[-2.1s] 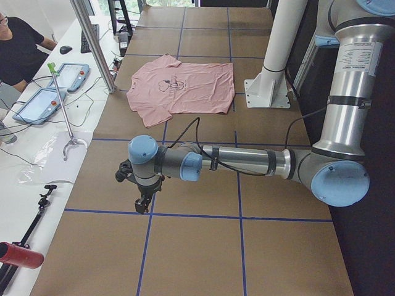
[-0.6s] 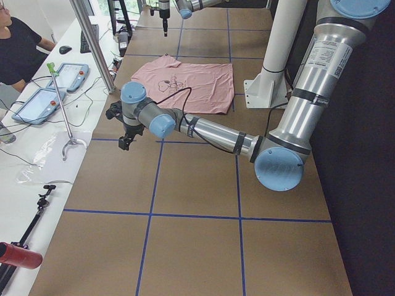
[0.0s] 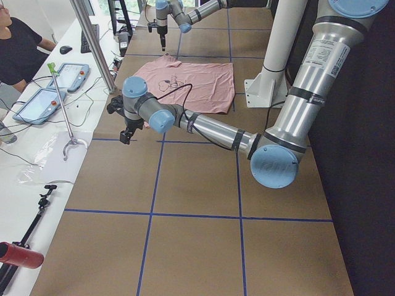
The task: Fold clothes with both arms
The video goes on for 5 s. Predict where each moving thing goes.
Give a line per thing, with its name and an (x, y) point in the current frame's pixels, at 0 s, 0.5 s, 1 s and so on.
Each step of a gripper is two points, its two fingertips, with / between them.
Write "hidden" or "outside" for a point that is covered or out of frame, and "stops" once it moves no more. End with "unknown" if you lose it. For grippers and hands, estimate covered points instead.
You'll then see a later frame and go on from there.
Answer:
robot's left gripper: (128, 143)/(140, 129) (128, 139)/(139, 125) (128, 137)/(139, 123) (128, 137)/(139, 124) (128, 138)/(140, 124) (129, 139)/(140, 125) (128, 139)/(140, 125) (128, 139)/(139, 125) (136, 133)/(143, 119) (152, 125)/(154, 112) (151, 127)/(152, 115)
robot's right gripper: (164, 52)/(163, 46) (167, 56)/(166, 50) (168, 57)/(167, 53) (167, 56)/(167, 56) (165, 55)/(165, 55) (167, 61)/(167, 61) (158, 67)/(158, 67) (158, 74)/(158, 71) (161, 72)/(162, 66) (171, 55)/(174, 49) (174, 50)/(176, 44)

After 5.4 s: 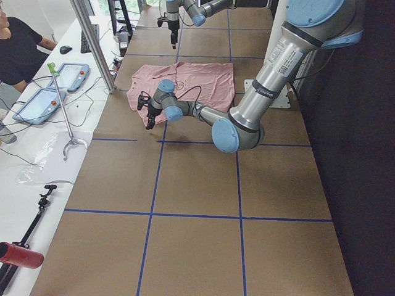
robot's left gripper: (148, 129)/(149, 118) (147, 130)/(148, 119) (147, 131)/(148, 121) (147, 127)/(147, 123) (147, 116)/(147, 116) (153, 97)/(153, 97) (156, 92)/(155, 91) (156, 91)/(155, 82) (172, 95)/(172, 83) (185, 104)/(185, 91) (190, 99)/(190, 86)
robot's right gripper: (175, 50)/(176, 44) (175, 50)/(176, 44) (175, 50)/(176, 44) (175, 50)/(176, 44) (175, 50)/(177, 44) (175, 50)/(176, 44) (175, 51)/(177, 45) (175, 52)/(177, 46) (181, 52)/(183, 47) (202, 58)/(205, 52) (220, 64)/(222, 58)

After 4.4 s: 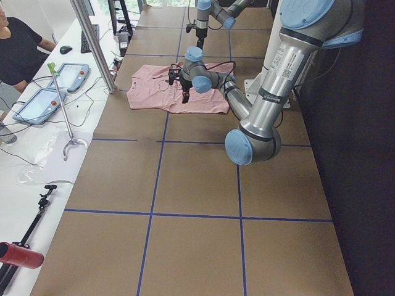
robot's left gripper: (183, 103)/(183, 90) (189, 100)/(189, 87) (192, 95)/(192, 81) (192, 94)/(192, 81) (191, 94)/(191, 81) (191, 94)/(191, 81) (192, 95)/(192, 81) (215, 102)/(210, 90) (233, 110)/(227, 100) (233, 114)/(226, 105) (232, 113)/(225, 104)
robot's right gripper: (199, 57)/(201, 52) (218, 64)/(221, 58) (226, 66)/(229, 60) (228, 67)/(230, 61) (229, 68)/(231, 61) (231, 67)/(231, 65) (231, 65)/(231, 65) (228, 62)/(228, 62) (226, 60)/(226, 60) stops

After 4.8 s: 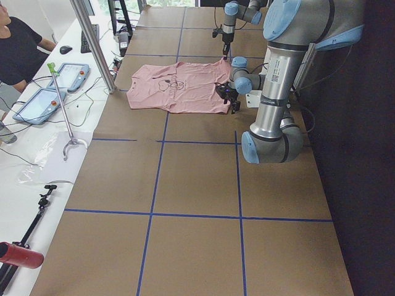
robot's left gripper: (232, 114)/(225, 105) (231, 113)/(225, 104) (230, 111)/(226, 107) (228, 109)/(227, 108) (228, 111)/(224, 106) (230, 113)/(222, 105) (231, 114)/(223, 105) (230, 115)/(223, 107) (228, 113)/(225, 109) (227, 111)/(227, 111) (228, 106)/(228, 106)

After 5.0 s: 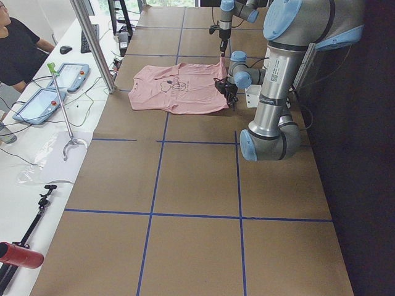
pink t-shirt: (183, 88) (185, 88) (188, 89) (190, 90) (191, 91) (185, 91) (180, 91) stops
robot's left gripper: (228, 106)/(227, 106) (232, 99)/(232, 99) (244, 93)/(243, 93) (240, 91)/(240, 91) (218, 95)/(218, 95) (196, 98)/(196, 98) (172, 105)/(172, 105) (165, 111)/(165, 111) (164, 110)/(164, 110) (164, 115)/(162, 108) (165, 116)/(161, 106)
robot's right gripper: (223, 57)/(223, 57) (228, 52)/(228, 52) (242, 44)/(242, 44) (234, 44)/(235, 44) (207, 45)/(207, 45) (183, 47)/(184, 47) (169, 53)/(169, 53) (163, 57)/(163, 57) (162, 60)/(162, 60) (163, 61)/(165, 60) (165, 60)/(169, 57)

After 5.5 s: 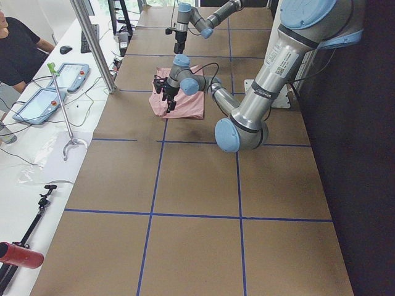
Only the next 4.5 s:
pink t-shirt: (178, 93) (178, 93) (178, 93) (178, 93) (178, 93) (183, 89) (187, 86) (194, 83) (203, 80) (210, 78)
robot's left gripper: (168, 112)/(164, 102) (170, 110)/(166, 99) (171, 110)/(167, 99) (172, 110)/(169, 98) (174, 109)/(170, 98) (175, 109)/(171, 98) (178, 108)/(174, 97) (184, 107)/(179, 96) (192, 104)/(188, 94) (216, 104)/(210, 95)
robot's right gripper: (177, 60)/(181, 58) (189, 67)/(193, 62) (197, 68)/(200, 63) (200, 70)/(203, 65) (200, 70)/(202, 67) (200, 68)/(200, 68) (208, 63)/(208, 63) (235, 59)/(235, 59) (246, 60)/(246, 58) (231, 54)/(234, 51)

